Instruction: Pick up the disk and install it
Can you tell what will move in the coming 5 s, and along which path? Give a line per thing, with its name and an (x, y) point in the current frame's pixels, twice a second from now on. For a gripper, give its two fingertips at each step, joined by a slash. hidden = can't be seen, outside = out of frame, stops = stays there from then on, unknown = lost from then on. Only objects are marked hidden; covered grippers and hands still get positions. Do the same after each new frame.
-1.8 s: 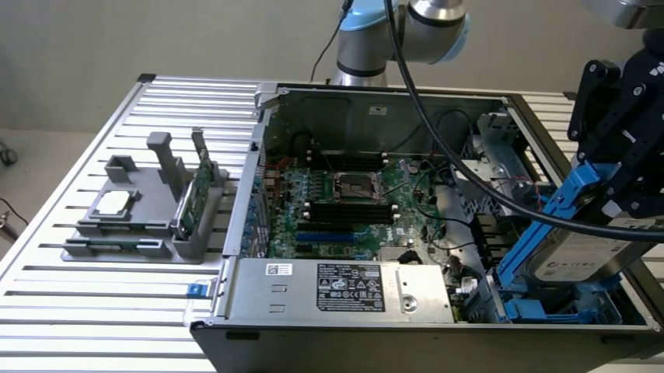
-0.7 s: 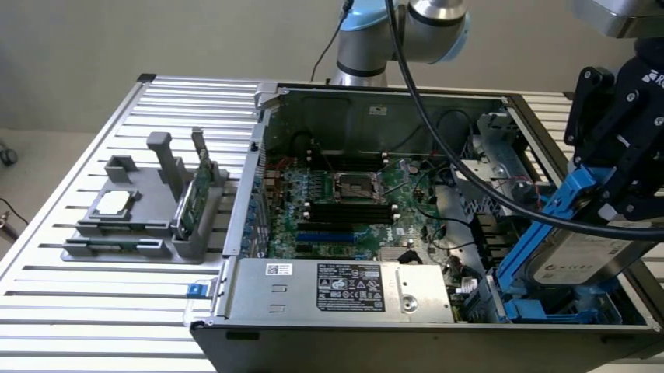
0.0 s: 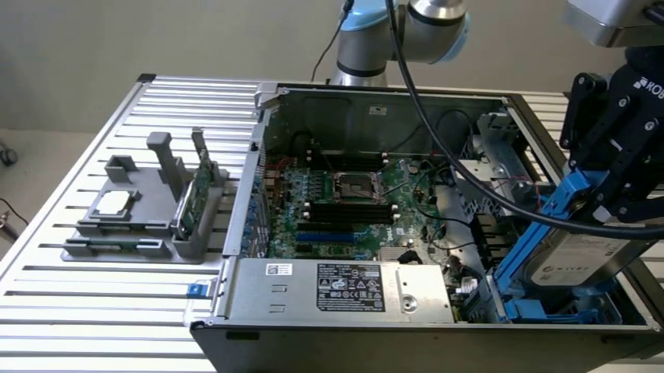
hard disk in blue caddy: (581, 235) (578, 236) (574, 239) (570, 243) (566, 247) (562, 251) (558, 255) (556, 258) (554, 261) (553, 264) (552, 267)
gripper: (559, 217)/(572, 238) (556, 218)/(568, 239) (552, 219)/(565, 239) (548, 220)/(560, 241) (545, 223)/(556, 243) (541, 227)/(552, 247) (536, 233)/(547, 252) (533, 236)/(543, 256) (532, 239)/(542, 259) (533, 242)/(543, 262) (531, 245)/(542, 265)

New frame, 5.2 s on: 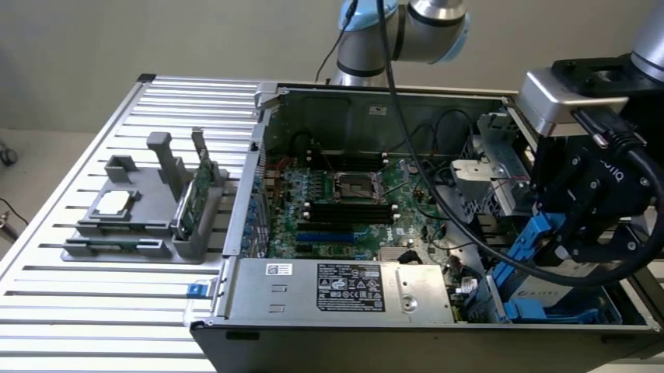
hard disk in blue caddy: (551, 269) (549, 275) (545, 281) (542, 287) (537, 292) (534, 296) (532, 298) (530, 299) (532, 297) (530, 299) (527, 303)
gripper: (530, 247)/(541, 267) (529, 251)/(539, 271) (529, 257)/(539, 277) (526, 262)/(536, 283) (522, 267)/(531, 287) (518, 271)/(527, 291) (515, 274)/(524, 294) (514, 272)/(525, 297) (517, 268)/(528, 294) (525, 258)/(538, 283) (536, 245)/(550, 271)

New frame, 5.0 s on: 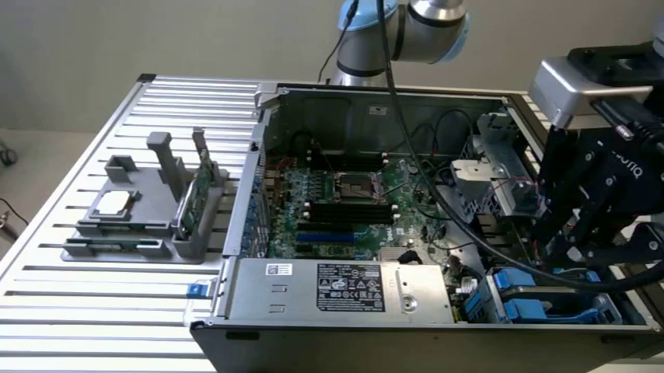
gripper: (536, 245)/(550, 271) (545, 238)/(560, 264) (551, 238)/(566, 263) (556, 248)/(562, 259) (556, 258)/(556, 259) (553, 264)/(553, 264) (551, 269)/(551, 269) (549, 274)/(550, 274) (547, 277)/(547, 278) (543, 280)/(543, 280) (539, 283)/(540, 283)

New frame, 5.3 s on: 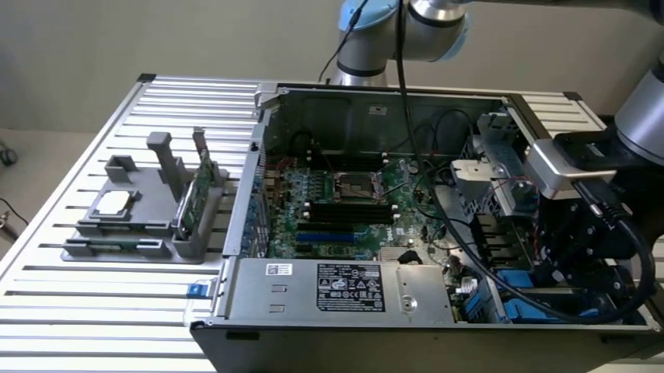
gripper: (538, 285)/(538, 285) (541, 281)/(541, 282) (552, 272)/(552, 272) (556, 269)/(556, 269) stops

